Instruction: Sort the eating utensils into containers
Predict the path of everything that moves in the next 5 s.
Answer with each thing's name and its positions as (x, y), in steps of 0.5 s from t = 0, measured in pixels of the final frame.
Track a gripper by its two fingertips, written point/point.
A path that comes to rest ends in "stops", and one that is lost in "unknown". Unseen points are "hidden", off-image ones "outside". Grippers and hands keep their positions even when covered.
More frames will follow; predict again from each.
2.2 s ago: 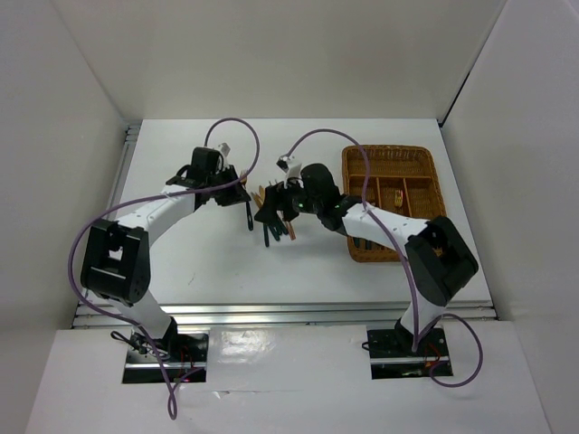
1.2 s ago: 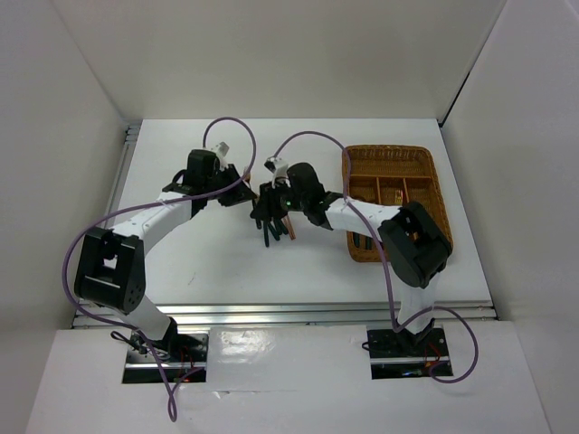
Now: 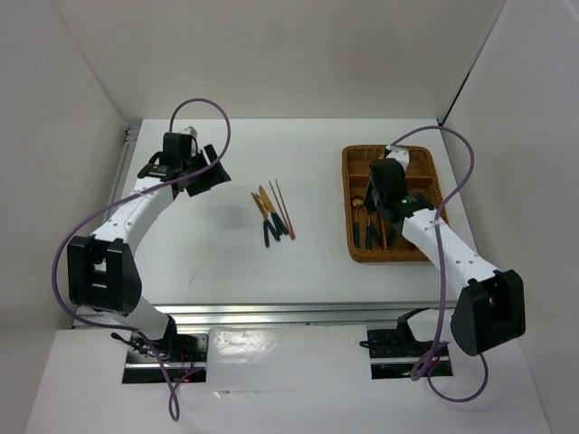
gold fork with dark green handle: (264, 221) (264, 221) (264, 221) (264, 221) (264, 221) (264, 221) (263, 221) (260, 216) (261, 202) (268, 188) (273, 187)
robot's left gripper: (210, 187)/(229, 178) (212, 191)/(231, 182) (213, 193)/(231, 184) (223, 197)/(242, 190) (253, 217)/(270, 215) (255, 224)/(268, 223) (256, 225)/(267, 224) (259, 223)/(263, 223) (261, 191)/(265, 190) (268, 189)/(272, 188) (273, 193)/(276, 192)
robot's right gripper: (370, 197)/(374, 198) (392, 223)/(396, 224) (391, 224)/(400, 224) (370, 204)/(389, 206) (350, 205)/(368, 207) (348, 206)/(367, 208) (348, 206)/(366, 208) (340, 206)/(358, 208) (294, 211)/(311, 207) (270, 204)/(290, 196) (267, 206)/(281, 201)

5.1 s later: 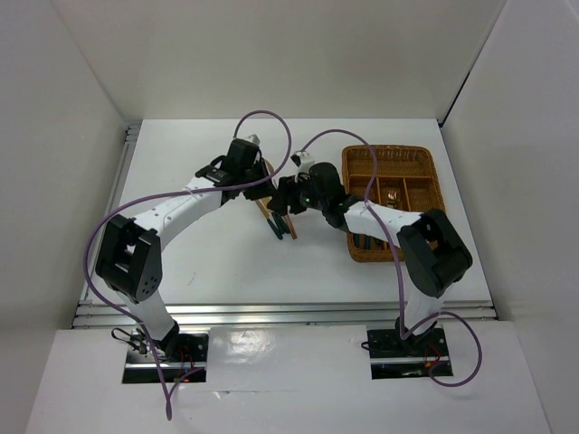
gold fork with dark green handle: (274, 186) (285, 185) (351, 172) (378, 199) (398, 222) stops
gold knife with dark green handle: (267, 216) (267, 216) (267, 216) (267, 216) (267, 216) (267, 216) (267, 216) (267, 216) (267, 215) (261, 220) (251, 202)
robot's left gripper: (273, 193)/(277, 192) (261, 191)/(276, 186) (215, 175)/(237, 167) (208, 181)/(231, 174) (215, 188)/(236, 181) (239, 199)/(258, 194) (258, 218)/(272, 214) (263, 222)/(273, 217) (267, 220)/(271, 218) (263, 223)/(266, 222) (251, 203)/(254, 202)
robot's right gripper: (267, 205)/(280, 201) (279, 198)/(283, 198) (345, 189)/(350, 189) (401, 211)/(406, 211) (396, 223)/(408, 223) (374, 192)/(393, 195) (354, 204)/(370, 206) (349, 202)/(364, 204) (349, 202)/(364, 204) (335, 203)/(351, 203) (282, 220)/(298, 214)

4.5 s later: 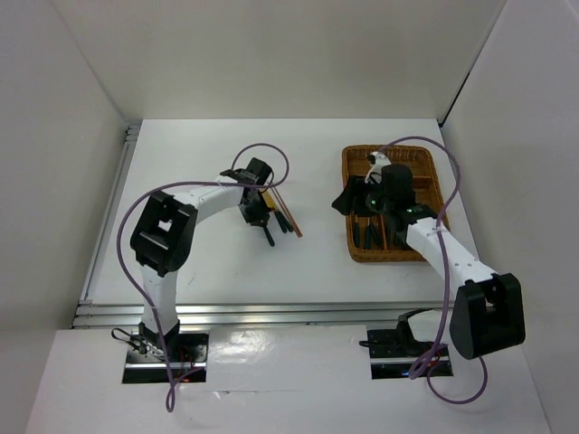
gold knife with dark green handle: (261, 221) (251, 201) (249, 202) (250, 200) (248, 199) (258, 194) (322, 173) (380, 186) (422, 213) (423, 222) (424, 223)
robot's left gripper: (262, 224)/(264, 223) (251, 203)/(254, 202) (250, 203)/(252, 202) (251, 202)/(253, 201) (249, 203)/(251, 202) (235, 204)/(249, 194) (184, 184)/(201, 169) (187, 187)/(204, 173) (188, 189)/(206, 176) (187, 189)/(204, 175) (219, 194)/(237, 184)
robot's right gripper: (333, 204)/(349, 204) (279, 219)/(295, 213) (257, 215)/(273, 207) (251, 220)/(266, 211) (252, 219)/(260, 214) (258, 215)/(261, 213) (326, 190)/(330, 190) (407, 205)/(412, 206) (428, 225)/(432, 226) (419, 228)/(434, 230) (372, 181)/(391, 185)

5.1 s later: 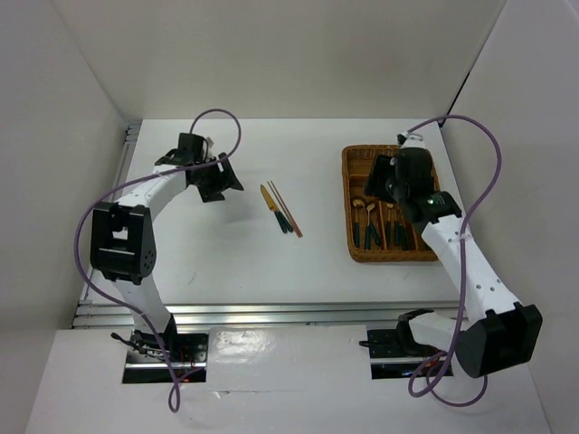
gold knife with dark green handle: (273, 209) (273, 209) (273, 209) (273, 209) (274, 208) (272, 210) (270, 188) (274, 189) (278, 191) (283, 188) (352, 155)
robot's left gripper: (225, 198)/(243, 188) (262, 204)/(282, 200) (261, 210)/(279, 206) (265, 215)/(277, 212) (272, 213)/(279, 211) (273, 213)/(275, 213) (268, 191)/(270, 191) (274, 197)/(276, 196) (278, 198)/(280, 197) (276, 198)/(286, 195) (244, 173)/(266, 166)
robot's right gripper: (366, 183)/(386, 187) (349, 202)/(368, 204) (345, 205)/(363, 206) (345, 206)/(364, 208) (345, 207)/(364, 208) (341, 207)/(359, 208) (299, 222)/(315, 218) (278, 217)/(295, 211) (272, 218)/(287, 213) (281, 211)/(284, 210) (332, 183)/(336, 183)

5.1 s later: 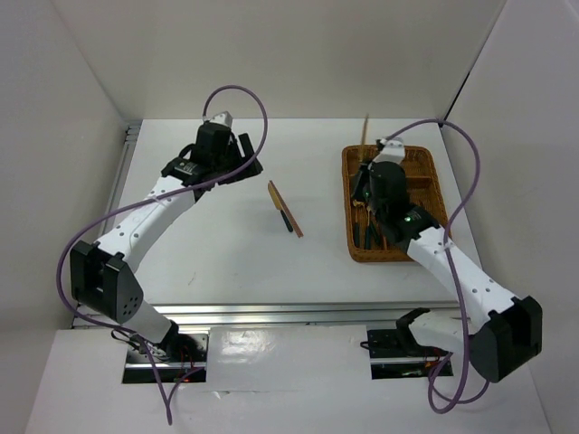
gold knife with dark green handle: (363, 150) hidden hidden (420, 225) hidden hidden hidden hidden hidden (420, 225) (420, 225)
gold knife with dark green handle: (280, 207) (280, 207) (280, 207) (280, 207) (280, 207) (280, 207) (280, 207) (279, 207) (277, 206) (262, 207) (266, 198)
robot's left gripper: (240, 174)/(261, 167) (238, 186)/(260, 180) (234, 191)/(256, 186) (238, 197)/(258, 191) (266, 212)/(284, 208) (272, 218)/(285, 213) (279, 214)/(284, 212) (277, 213)/(282, 212) (275, 213)/(278, 212) (262, 210)/(265, 210) (266, 202)/(269, 201)
robot's right gripper: (355, 178)/(359, 178) (418, 218)/(422, 219) (424, 234)/(428, 235) (407, 207)/(430, 212) (368, 203)/(390, 206) (352, 210)/(371, 210) (350, 212)/(368, 212) (346, 214)/(363, 214) (345, 213)/(362, 212) (314, 223)/(331, 219) (281, 209)/(300, 203)

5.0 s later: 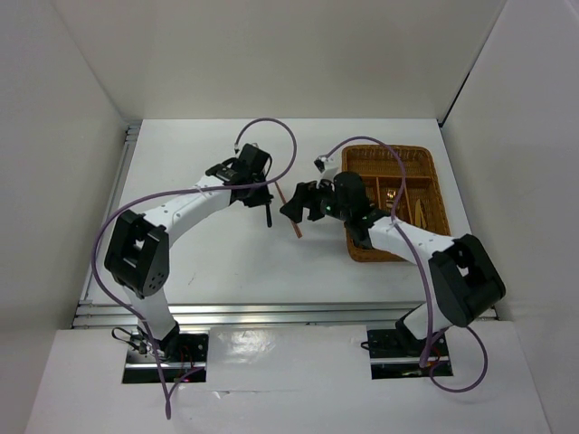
gold knife with dark green handle: (266, 198) (269, 192) (274, 186) hidden hidden (431, 206) hidden hidden hidden hidden hidden
robot's left gripper: (266, 202)/(269, 201) (268, 197)/(271, 196) (270, 196)/(273, 195) (226, 180)/(250, 171) (220, 190)/(245, 182) (219, 191)/(244, 182) (230, 199)/(253, 192) (267, 199)/(286, 193) (283, 207)/(292, 205) (284, 209)/(289, 208) (283, 207)/(285, 207)
robot's right gripper: (281, 209)/(300, 203) (266, 214)/(284, 207) (269, 210)/(272, 209) (320, 190)/(323, 191) (424, 202)/(428, 203) (424, 226)/(433, 227) (396, 200)/(418, 206) (363, 208)/(382, 213) (357, 211)/(375, 215) stops

